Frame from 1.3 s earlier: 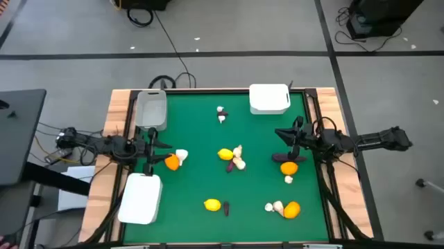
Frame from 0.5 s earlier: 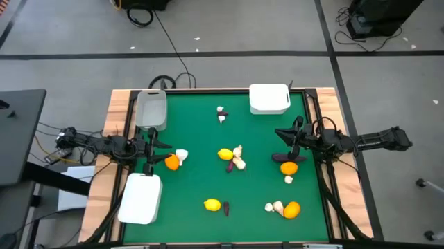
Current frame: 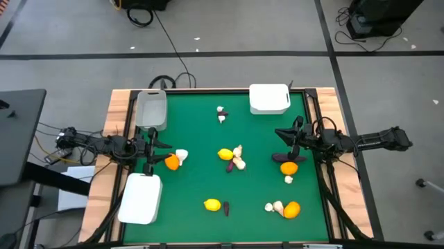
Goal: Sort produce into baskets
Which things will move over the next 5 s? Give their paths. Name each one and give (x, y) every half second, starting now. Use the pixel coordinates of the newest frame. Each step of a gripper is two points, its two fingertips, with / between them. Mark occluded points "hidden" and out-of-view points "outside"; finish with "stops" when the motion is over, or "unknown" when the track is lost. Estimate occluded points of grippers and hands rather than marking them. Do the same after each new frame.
robot's left gripper: (173, 148)/(172, 156) (173, 148)/(172, 156) (173, 148)/(172, 156) (173, 148)/(172, 156) (169, 132)/(171, 139) (161, 121)/(162, 127) (164, 124)/(163, 128) (180, 133)/(181, 138) (195, 139)/(196, 144) (206, 146)/(208, 152) (206, 144)/(209, 152)
robot's right gripper: (274, 131)/(275, 129) (274, 131)/(275, 129) (274, 131)/(275, 129) (276, 129)/(276, 127) (280, 119)/(280, 119) (280, 113)/(280, 112) (269, 115)/(271, 112) (279, 144)/(281, 140) (280, 159)/(282, 153) (277, 162)/(281, 149) (275, 161)/(278, 152)

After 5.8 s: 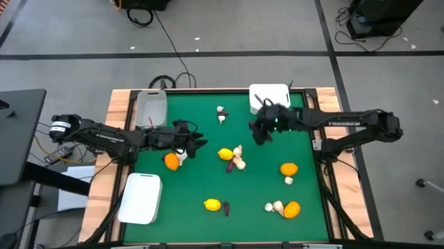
robot's left gripper: (204, 135)/(208, 141) (203, 137)/(208, 142) (200, 137)/(205, 142) (197, 138)/(203, 143) (198, 143)/(203, 148) (196, 141)/(202, 147) (196, 139)/(202, 145) (194, 138)/(200, 144) (166, 145)/(170, 151) (162, 156)/(166, 161) (165, 158)/(167, 161)
robot's right gripper: (249, 127)/(253, 120) (244, 95)/(249, 90) (251, 82)/(256, 76) (246, 77)/(250, 72) (247, 84)/(252, 78) (258, 92)/(262, 87) (257, 96)/(263, 89) (248, 101)/(253, 94) (239, 116)/(244, 108) (237, 123)/(242, 115) (237, 124)/(241, 116)

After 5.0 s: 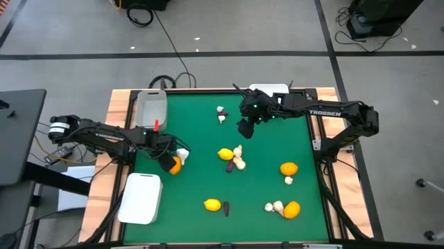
small dark eggplant: hidden hidden hidden (222, 129) (225, 126) (224, 119) hidden hidden hidden hidden hidden
white garlic bulb: (182, 155) (188, 156) (197, 164) stops
robot's left gripper: (165, 158)/(167, 161) (174, 153)/(175, 155) (205, 136)/(205, 138) (222, 131)/(222, 134) (221, 129)/(222, 131) (207, 126)/(213, 133) (203, 127)/(210, 134) (201, 128)/(208, 135) (201, 133)/(207, 140) (193, 136)/(198, 143) (191, 136)/(196, 142)
robot's right gripper: (237, 124)/(241, 116) (231, 129)/(233, 122) (221, 132)/(223, 124) (221, 130)/(222, 123) (222, 128)/(223, 127) (235, 108)/(236, 108) (264, 90)/(265, 89) (263, 95)/(269, 92) (233, 101)/(236, 95) (227, 115)/(229, 108) (225, 115)/(226, 109)

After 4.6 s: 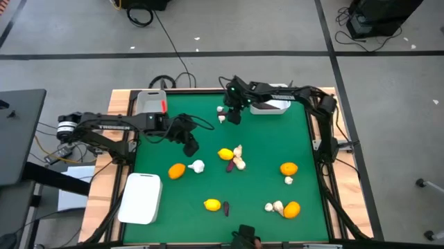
small dark eggplant: (223, 113) (223, 113) (223, 113) (225, 109) (229, 101) hidden hidden hidden hidden (273, 98) (273, 98)
robot's left gripper: (193, 136)/(197, 143) (191, 135)/(196, 142) (191, 135)/(196, 141) (191, 134)/(197, 141) (191, 134)/(197, 140) (196, 130)/(201, 136) (203, 130)/(208, 137) (207, 141)/(209, 150) (210, 149)/(211, 157) (221, 180)/(221, 188) (225, 172)/(229, 178)
robot's right gripper: (227, 114)/(228, 108) (225, 115)/(225, 109) (227, 116)/(227, 112) (227, 115)/(227, 114) (230, 104)/(230, 104) (258, 89)/(258, 89) (268, 102)/(270, 100) (261, 97)/(267, 93) (252, 116)/(258, 111) (250, 148)/(255, 140) (257, 174)/(262, 165)

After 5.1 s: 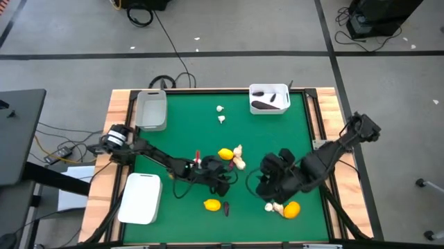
purple eggplant: (230, 166) (230, 166) (230, 166) (230, 166) (240, 176) (237, 178) (235, 178) (234, 178) (243, 166) hidden hidden
robot's left gripper: (227, 171)/(231, 177) (227, 161)/(231, 167) (227, 164)/(230, 170) (231, 167)/(233, 170) (237, 177)/(238, 180) (233, 175)/(232, 179) (231, 180)/(230, 183) (231, 178)/(230, 182) (229, 166)/(229, 175) (227, 158)/(228, 166) (225, 144)/(227, 153)
robot's right gripper: (258, 178)/(264, 169) (264, 187)/(270, 178) (263, 183)/(269, 175) (263, 182)/(268, 175) (259, 185)/(264, 179) (241, 196)/(244, 188) (236, 185)/(240, 177) (236, 181)/(236, 180) (242, 170)/(243, 169) (259, 132)/(260, 132) (267, 102)/(268, 102)

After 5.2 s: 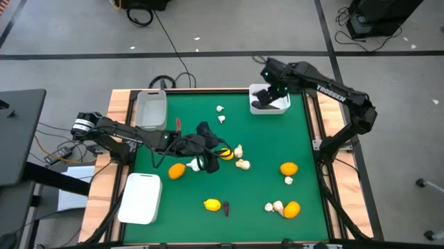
robot's left gripper: (225, 141)/(227, 149) (221, 131)/(224, 135) (222, 130)/(225, 135) (224, 145)/(226, 149) (221, 174)/(221, 179) (219, 187)/(218, 193) (224, 203)/(221, 208) (229, 204)/(224, 213) (231, 204)/(225, 214) (231, 204)/(228, 211) (235, 194)/(233, 199)
robot's right gripper: (272, 95)/(273, 94) (273, 95)/(274, 94) (272, 92)/(278, 89) (254, 109)/(257, 107) (245, 132)/(249, 128) (246, 169)/(250, 165) (252, 199)/(256, 194) (249, 209)/(253, 205) (249, 211)/(253, 207) (248, 211)/(253, 207) (239, 212)/(242, 208)

